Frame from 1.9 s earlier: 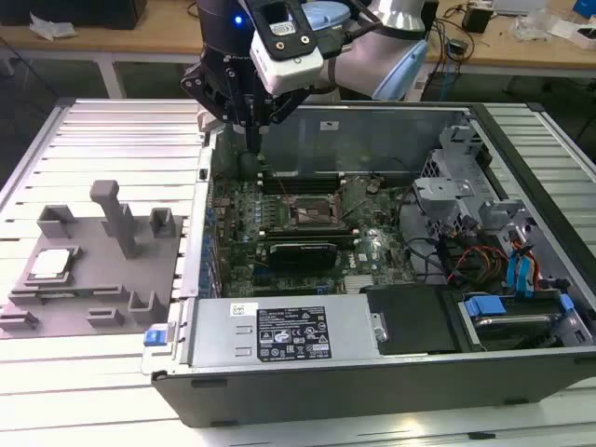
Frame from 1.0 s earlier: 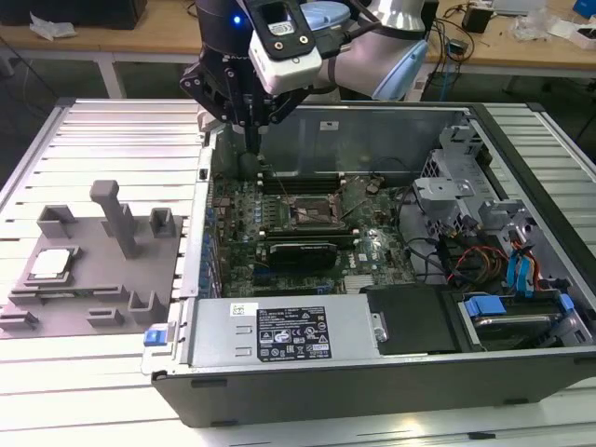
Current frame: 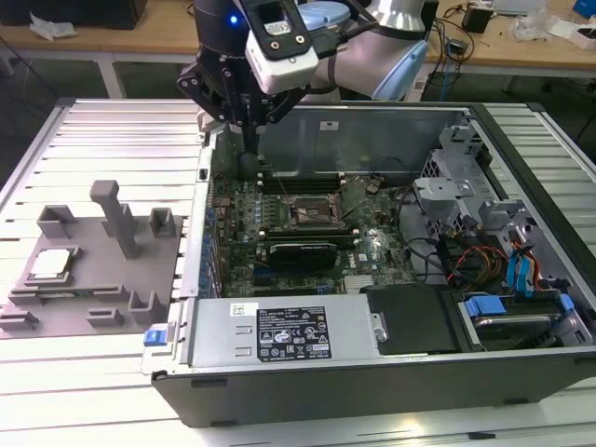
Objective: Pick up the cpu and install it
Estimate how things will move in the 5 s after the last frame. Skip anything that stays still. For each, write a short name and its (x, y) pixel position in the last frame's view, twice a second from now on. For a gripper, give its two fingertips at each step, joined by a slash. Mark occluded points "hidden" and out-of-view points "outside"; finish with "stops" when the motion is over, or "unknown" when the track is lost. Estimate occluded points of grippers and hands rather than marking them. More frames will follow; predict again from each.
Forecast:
gripper: (251, 150)/(251, 150) (249, 150)/(249, 150) (247, 150)/(247, 150) (244, 149)/(244, 149) (240, 149)/(239, 149) (236, 148)/(235, 148) (232, 147)/(231, 147) (228, 146)/(227, 146) (220, 144)/(219, 144) (214, 143)/(214, 143) (209, 142)/(209, 142)

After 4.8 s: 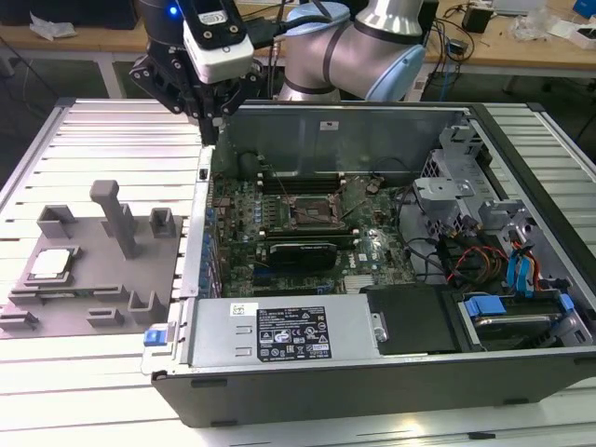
gripper: (212, 143)/(211, 142) (206, 142)/(206, 142) (199, 141)/(199, 141) (191, 140)/(190, 140) (183, 138)/(182, 138) (175, 137)/(174, 137) (166, 135)/(165, 135) (158, 133)/(157, 133) (150, 131)/(150, 131) (134, 129)/(134, 129) (116, 131)/(115, 131)

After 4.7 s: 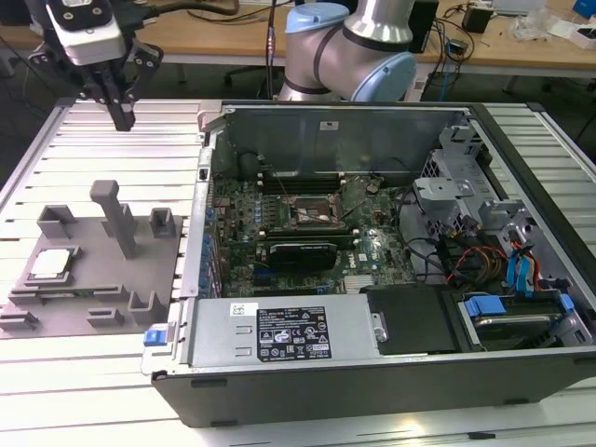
gripper: (127, 129)/(127, 129) (112, 132)/(111, 132) (101, 134)/(100, 134) (91, 137)/(90, 137) (76, 141)/(75, 141) (57, 146)/(56, 146) (44, 151)/(43, 151) (42, 154)/(42, 154) (42, 156)/(42, 156) (42, 166)/(41, 166) (41, 177)/(40, 177)

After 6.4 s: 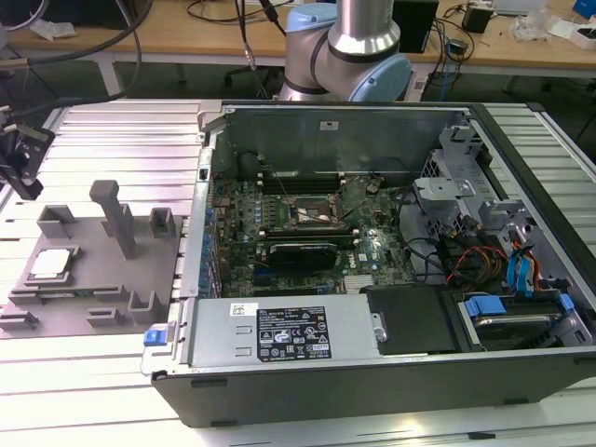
gripper: (35, 197)/(35, 197) (35, 198)/(35, 198) (35, 198)/(35, 198) (35, 198)/(35, 198) (34, 202)/(33, 202) (32, 204)/(32, 204) (31, 207)/(30, 207) (28, 215)/(27, 215) (30, 222)/(29, 222) (33, 227)/(32, 227) (35, 233)/(34, 233)

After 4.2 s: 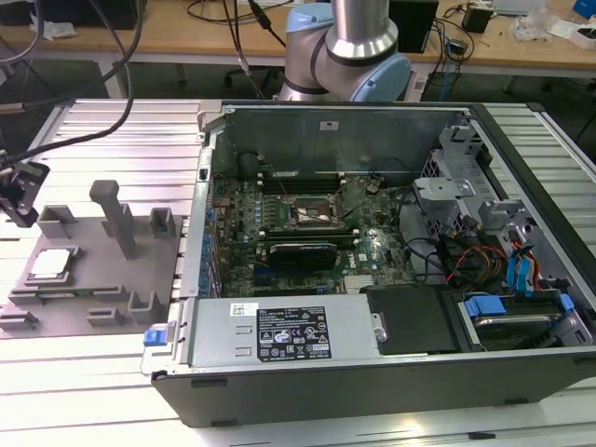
gripper: (31, 225)/(31, 225) (34, 230)/(33, 230) (35, 234)/(34, 234) (35, 237)/(35, 237) (37, 241)/(36, 241) (39, 246)/(39, 246) (43, 250)/(42, 250) (44, 252)/(44, 252) (44, 252)/(44, 252) (50, 253)/(39, 252) (56, 252)/(32, 252)

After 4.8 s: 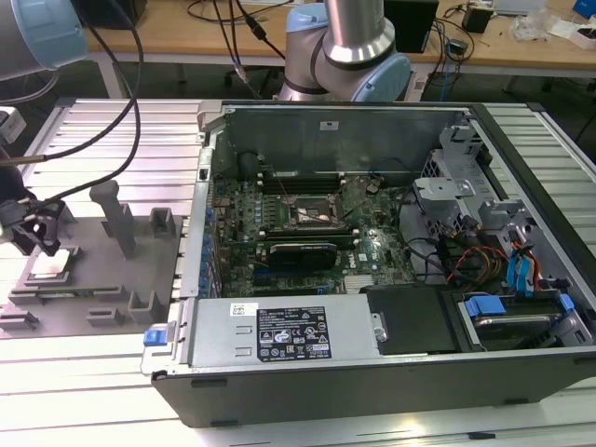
gripper: (53, 253)/(35, 252) (59, 252)/(27, 251) (63, 254)/(26, 253) (66, 259)/(30, 258) (69, 263)/(34, 262) stops

